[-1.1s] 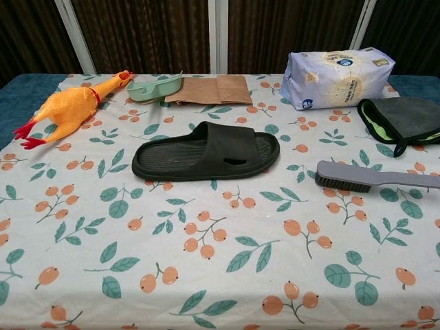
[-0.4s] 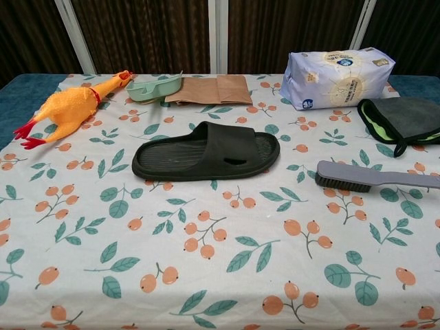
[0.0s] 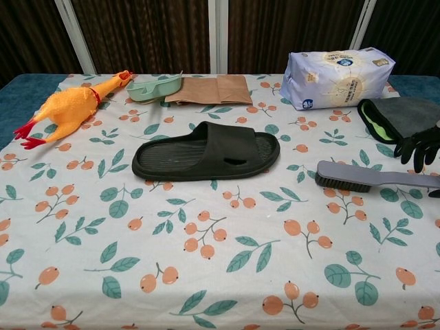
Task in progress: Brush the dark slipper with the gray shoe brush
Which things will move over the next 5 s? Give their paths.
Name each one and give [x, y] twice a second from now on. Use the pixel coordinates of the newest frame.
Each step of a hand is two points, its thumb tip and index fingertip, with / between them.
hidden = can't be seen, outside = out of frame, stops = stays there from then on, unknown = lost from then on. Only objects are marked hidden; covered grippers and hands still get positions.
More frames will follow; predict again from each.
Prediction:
gray shoe brush: [379, 179] [379, 179] [377, 179] [377, 164] [376, 113] [359, 65] [324, 71] [299, 104] [270, 124] [276, 124] [276, 122]
left robot hand: outside outside outside outside outside outside [148, 157]/[172, 105] [175, 172]/[192, 127] [182, 176]/[196, 138] [184, 176]/[200, 141] [185, 175]/[199, 141]
right robot hand: [429, 195]/[418, 171] [401, 206]/[399, 191] [386, 204]/[397, 194] [377, 185]/[398, 183] [375, 131]/[397, 140] [355, 83]/[377, 91] [316, 85]/[337, 93] [296, 113]/[315, 122] [272, 131]/[289, 140] [277, 133]/[294, 142] [280, 129]/[297, 138]

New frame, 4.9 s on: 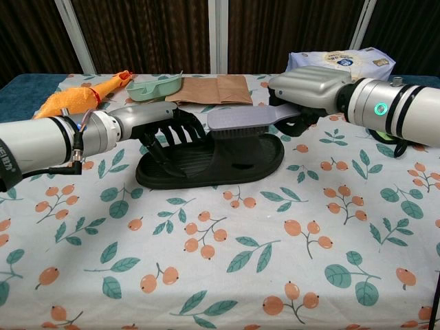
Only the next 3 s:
gray shoe brush: [272, 116] [293, 144] [297, 108] [298, 127] [277, 124] [327, 118] [355, 144]
left robot hand: [186, 175]/[200, 142] [180, 173]/[194, 141] [181, 173]/[195, 141] [180, 173]/[194, 142] [181, 173]/[195, 141] [181, 170]/[196, 139] [170, 133]/[185, 94]
right robot hand: [275, 124]/[292, 133] [298, 151]/[314, 157] [294, 117]/[311, 128] [294, 136]/[310, 146] [276, 134]/[293, 143] [325, 127]/[343, 137] [356, 151]/[373, 158]

